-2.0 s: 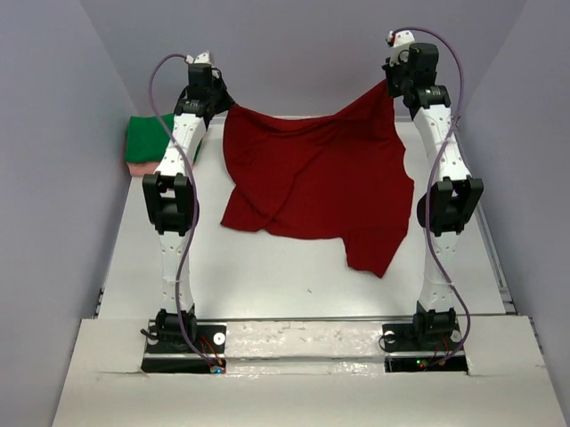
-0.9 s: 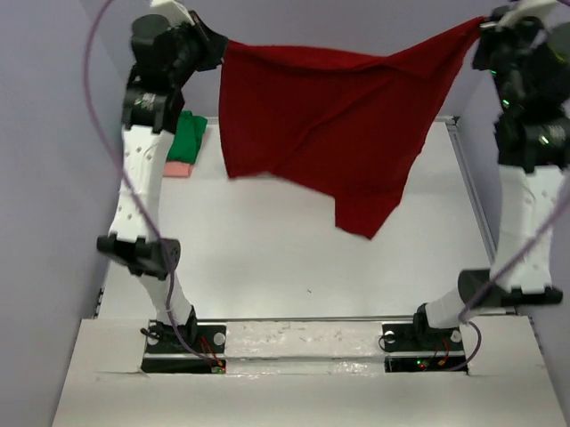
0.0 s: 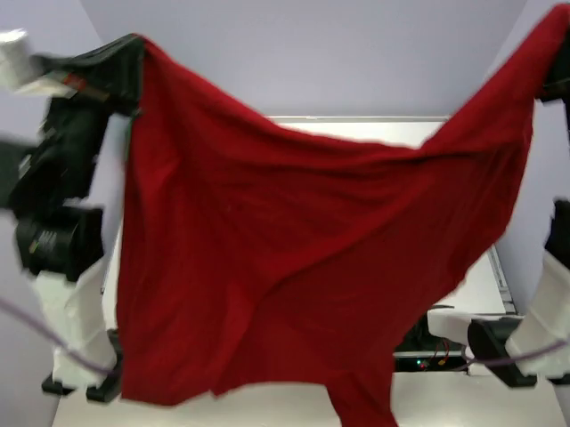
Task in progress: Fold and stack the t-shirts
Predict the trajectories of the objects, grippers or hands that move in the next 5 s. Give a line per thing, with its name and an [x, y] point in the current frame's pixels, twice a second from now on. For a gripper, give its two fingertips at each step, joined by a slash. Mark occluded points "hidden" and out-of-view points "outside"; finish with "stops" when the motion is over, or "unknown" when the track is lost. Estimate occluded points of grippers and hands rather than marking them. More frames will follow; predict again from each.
red t-shirt: [297, 239] [326, 182] [322, 158] [324, 161] [324, 166] stops
robot's left gripper: [143, 30]/[143, 30] [222, 99]/[222, 99] [218, 94]/[218, 94] [209, 100]/[231, 93] [195, 113]/[213, 103] [209, 185]/[219, 175] [217, 179]/[226, 169] [216, 173]/[225, 163] [212, 179]/[221, 169] [213, 182]/[221, 172] [221, 180]/[225, 176]
robot's right gripper: outside [402, 62]/[402, 62] [414, 61]/[414, 61] [403, 75]/[426, 68] [398, 87]/[413, 85] [373, 141]/[387, 138] [372, 156]/[384, 153] stops

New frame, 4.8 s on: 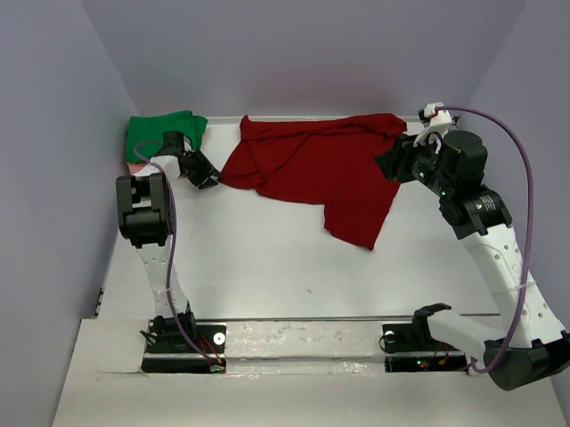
robot's left gripper: [218, 183]/[223, 176] [225, 178]/[225, 178] [228, 169]/[228, 169] [228, 171]/[228, 171] [229, 172]/[229, 172] [230, 172]/[230, 172] [230, 172]/[230, 172] [230, 172]/[230, 172] [231, 172]/[231, 172] [231, 172]/[231, 172] [234, 169]/[234, 169]
robot's right gripper: [374, 156]/[386, 153] [383, 157]/[394, 157] [357, 249]/[369, 251] [372, 254]/[384, 258] [369, 239]/[378, 243] [361, 238]/[370, 241] [369, 245]/[379, 249] [365, 246]/[370, 249] [360, 244]/[368, 248] [363, 247]/[363, 247] [382, 206]/[382, 206]

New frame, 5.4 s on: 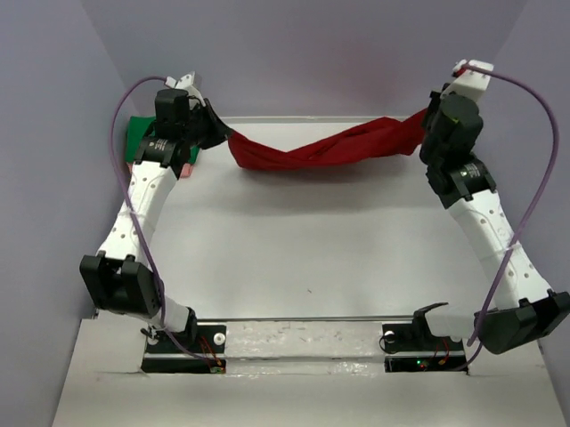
red t-shirt: [338, 147] [358, 158] [374, 175] [343, 183] [309, 151] [315, 136] [308, 207] [329, 199] [330, 181] stops
robot's left gripper: [232, 131]/[232, 131] [194, 110]/[194, 110] [154, 88]/[154, 88] [144, 50]/[144, 50] [177, 31]/[177, 31] [65, 74]/[65, 74] [122, 55]/[122, 55] [212, 111]/[212, 111] [233, 112]/[233, 112] [234, 112]/[234, 112] [231, 117]/[231, 117]
robot's right gripper: [446, 100]/[446, 100] [566, 24]/[566, 24] outside outside outside outside outside [416, 58]/[416, 58] [419, 77]/[419, 77] [413, 92]/[413, 92] [403, 110]/[403, 110]

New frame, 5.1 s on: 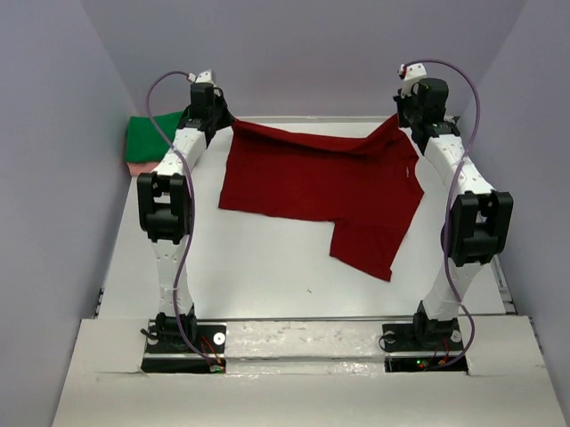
robot's left gripper: [231, 117]/[231, 117] [233, 127]/[235, 127] [234, 138]/[246, 132] [236, 138]/[248, 133] [235, 132]/[247, 127] [241, 138]/[241, 138] [257, 173]/[257, 173] [225, 195]/[238, 187] [218, 215]/[229, 204] [223, 205]/[223, 205] [221, 207]/[221, 207]
robot's right gripper: [404, 109]/[404, 109] [401, 122]/[401, 122] [402, 124]/[402, 124] [404, 143]/[404, 143] [392, 152]/[413, 149] [387, 159]/[387, 159] [356, 179]/[356, 179] [372, 181]/[372, 181] [375, 174]/[376, 174] [375, 173]/[376, 173] [378, 200]/[384, 201]

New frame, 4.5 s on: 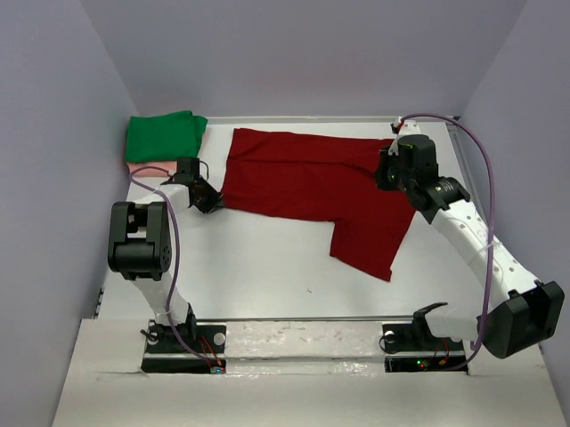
robot's right gripper: [375, 173]/[376, 173] [378, 200]/[384, 201] [385, 236]/[391, 238] [387, 275]/[394, 279] [381, 273]/[395, 283] [383, 278]/[392, 284] [384, 273]/[393, 279] [384, 271]/[393, 277] [376, 274]/[378, 275] [384, 259]/[384, 259] [408, 224]/[408, 224]

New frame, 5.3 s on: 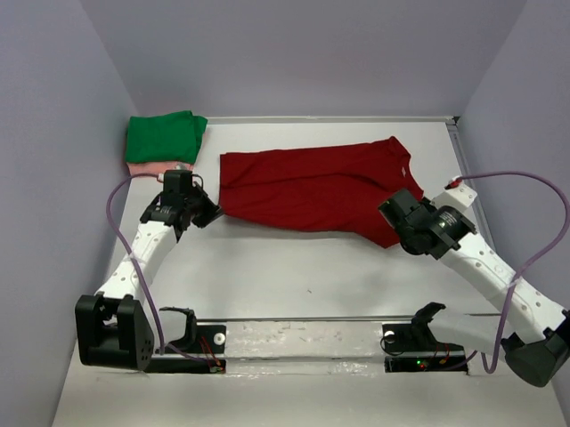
robot's left gripper: [222, 211]/[222, 211] [223, 220]/[223, 220] [229, 200]/[229, 200] [231, 190]/[231, 190] [233, 186]/[233, 186] [226, 185]/[226, 185] [227, 185]/[227, 185] [217, 190]/[230, 180] [227, 171]/[244, 163] [230, 164]/[247, 157] [249, 163]/[261, 160]
robot's right gripper: [425, 224]/[425, 224] [426, 210]/[426, 210] [425, 182]/[425, 182] [415, 155]/[415, 155] [418, 148]/[418, 148] [413, 145]/[413, 145] [414, 142]/[414, 142] [409, 149]/[409, 149] [393, 144]/[402, 144] [387, 144]/[402, 146] [371, 174]/[382, 177]

